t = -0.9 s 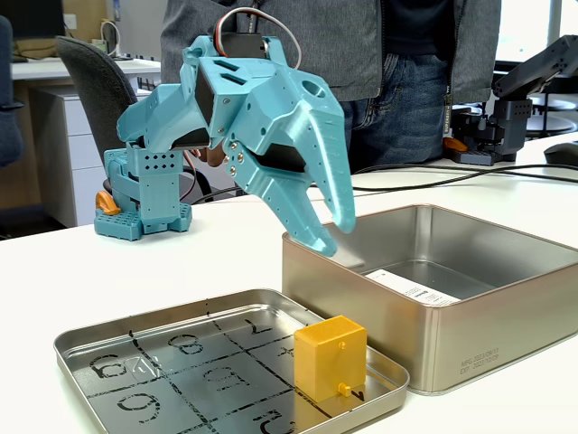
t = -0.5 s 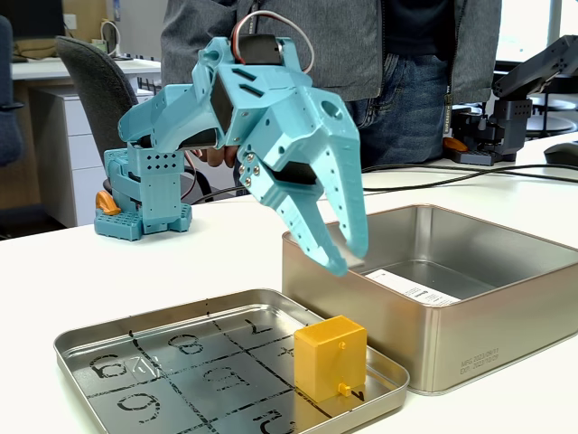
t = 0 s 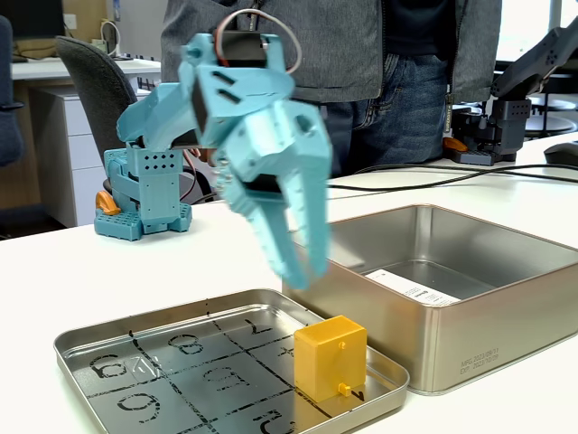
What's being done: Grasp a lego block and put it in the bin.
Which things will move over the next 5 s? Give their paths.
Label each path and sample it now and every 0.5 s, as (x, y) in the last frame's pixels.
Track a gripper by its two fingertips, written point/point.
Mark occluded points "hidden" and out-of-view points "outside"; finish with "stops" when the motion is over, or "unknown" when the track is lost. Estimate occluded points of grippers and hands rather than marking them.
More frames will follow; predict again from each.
yellow lego block: (330, 359) (330, 359) (330, 359) (330, 359) (334, 358) (303, 354) (338, 328) (372, 303) (400, 284) (400, 286) (400, 289)
teal robot gripper: (301, 287)/(320, 274) (294, 276)/(332, 254) (285, 298)/(358, 274) (292, 354)/(366, 342) (312, 348)/(357, 360) (284, 344)/(322, 363) (316, 321)/(358, 339) (347, 297)/(393, 314) (368, 271)/(415, 283) (348, 231)/(382, 227) (327, 192)/(348, 172)

